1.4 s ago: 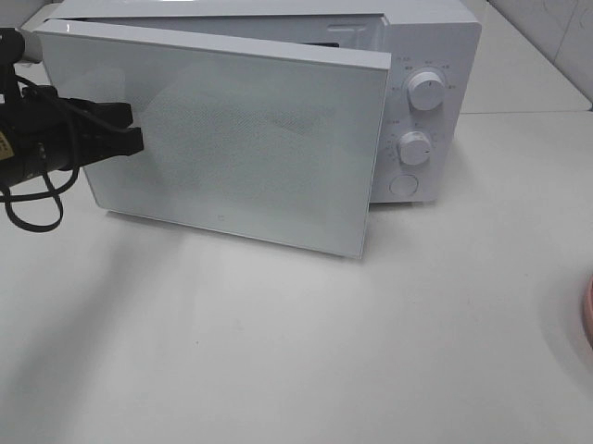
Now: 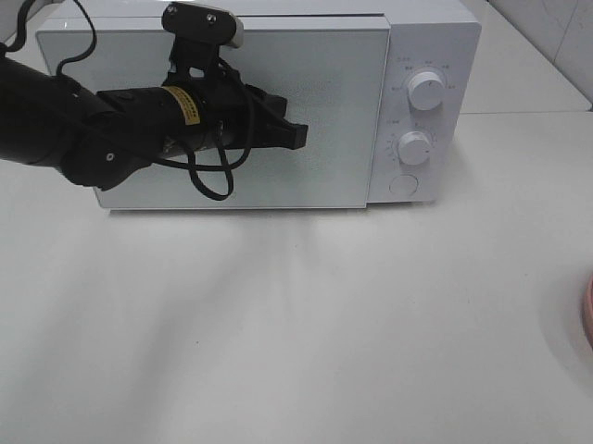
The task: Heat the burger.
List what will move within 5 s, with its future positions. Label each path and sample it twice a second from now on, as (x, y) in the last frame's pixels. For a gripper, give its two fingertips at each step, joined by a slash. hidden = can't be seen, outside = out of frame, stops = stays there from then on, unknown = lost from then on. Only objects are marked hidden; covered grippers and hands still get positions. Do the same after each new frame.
black robot gripper: (306, 136)/(286, 106) (334, 126)/(309, 98) (361, 116)/(331, 89) (385, 117)/(340, 83) (326, 191)/(325, 136) (238, 254)/(258, 179) outside outside outside outside outside

